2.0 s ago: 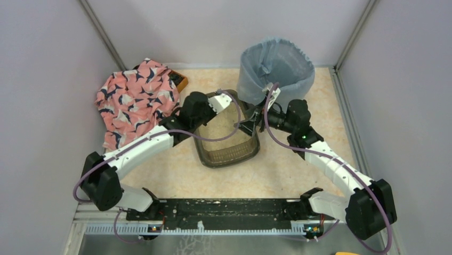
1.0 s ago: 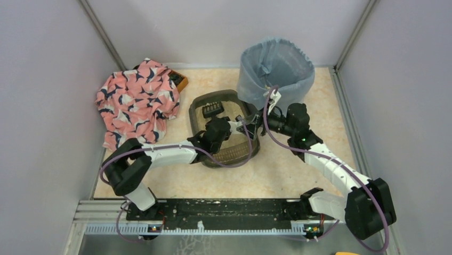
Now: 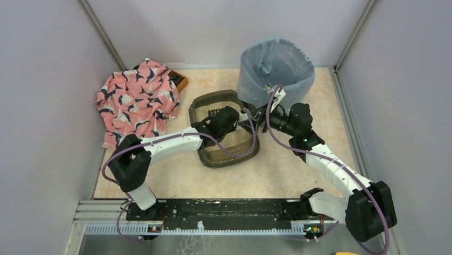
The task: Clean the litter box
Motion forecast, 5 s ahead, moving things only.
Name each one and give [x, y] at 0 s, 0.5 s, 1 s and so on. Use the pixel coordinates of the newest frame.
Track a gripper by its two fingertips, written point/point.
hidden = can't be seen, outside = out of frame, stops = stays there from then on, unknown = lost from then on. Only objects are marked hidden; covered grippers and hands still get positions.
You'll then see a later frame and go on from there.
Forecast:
black slotted litter scoop: [216, 117] [213, 113] [208, 113] hidden hidden [208, 115] [212, 112] [217, 109] [217, 115] [220, 123] [213, 127]
robot's left gripper: [222, 121]/[223, 122] [214, 115]/[215, 116] [213, 113]/[214, 115] [221, 107]/[222, 108] [212, 100]/[214, 101] [212, 110]/[214, 110] [209, 104]/[211, 104] [214, 102]/[215, 102] [212, 111]/[214, 110] [215, 121]/[216, 120] [205, 127]/[206, 126]

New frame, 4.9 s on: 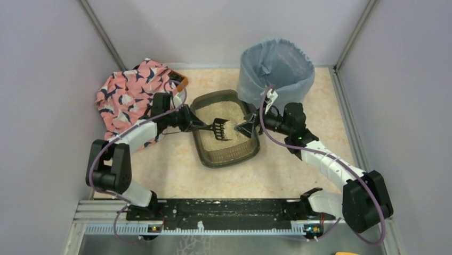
black slotted litter scoop: [214, 128] [208, 116] [205, 122] [206, 125] [206, 125] [209, 125] [211, 128] [212, 129] [212, 130] [211, 117] [214, 92]
small pale litter clump: hidden hidden hidden hidden [216, 123] [217, 122] [225, 131] [225, 134] [226, 134] [225, 122] [226, 96]
robot's left gripper: [205, 126]/[206, 125] [192, 116]/[192, 115] [188, 125]/[188, 124] [190, 126]/[190, 125] [189, 128]/[189, 127] [195, 130]/[194, 129] [197, 132]/[197, 131] [199, 133]/[199, 132] [196, 133]/[196, 132] [194, 120]/[194, 119] [193, 99]/[193, 98]

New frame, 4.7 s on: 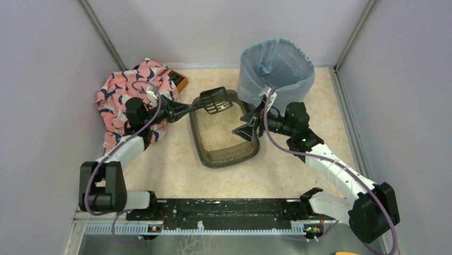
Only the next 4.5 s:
black slotted litter scoop: [208, 103] [219, 81] [229, 60] [241, 46] [257, 55] [264, 53] [253, 47] [239, 77] [224, 107] [215, 127]
small pale litter clump: [221, 107] [231, 87] [241, 67] [257, 58] [269, 79] [271, 87] stops
robot's left gripper: [192, 107]/[192, 106] [195, 87]/[195, 86] [200, 61]/[200, 60] [224, 51]/[225, 51] [249, 61]/[250, 63] [261, 75]/[262, 77] [235, 49]/[237, 51] [195, 88]/[196, 88] [193, 128]/[206, 125] [183, 121]/[197, 117]
robot's right gripper: [232, 130]/[239, 119] [239, 125]/[248, 110] [241, 122]/[252, 108] [246, 121]/[257, 106] [264, 106]/[282, 102] [272, 104]/[289, 103] [269, 105]/[286, 105] [265, 107]/[281, 106] [258, 112]/[272, 112] [257, 113]/[271, 112]

